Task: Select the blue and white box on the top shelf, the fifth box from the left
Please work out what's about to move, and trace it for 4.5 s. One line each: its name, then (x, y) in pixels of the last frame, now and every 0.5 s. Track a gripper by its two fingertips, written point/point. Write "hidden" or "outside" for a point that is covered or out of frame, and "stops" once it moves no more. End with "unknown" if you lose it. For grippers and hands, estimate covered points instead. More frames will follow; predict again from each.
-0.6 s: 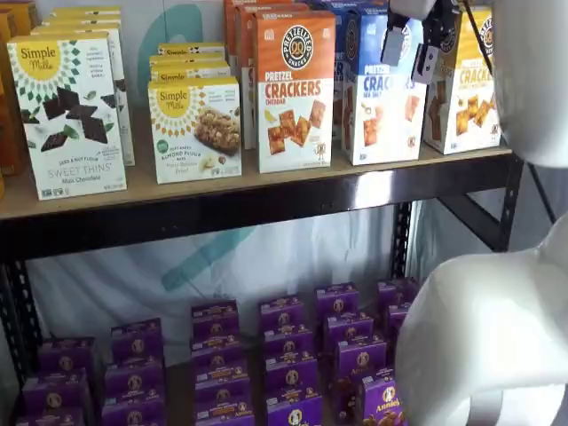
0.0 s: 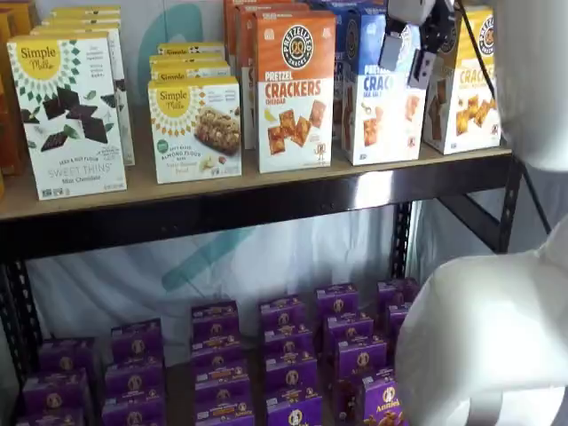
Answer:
robot gripper: (386, 68)/(417, 87) (381, 38)/(397, 50) (377, 21)/(385, 29) (376, 24)/(383, 31) (378, 27)/(385, 35) (383, 30)/(390, 39) (383, 32)/(395, 43) (383, 36)/(392, 46) stops

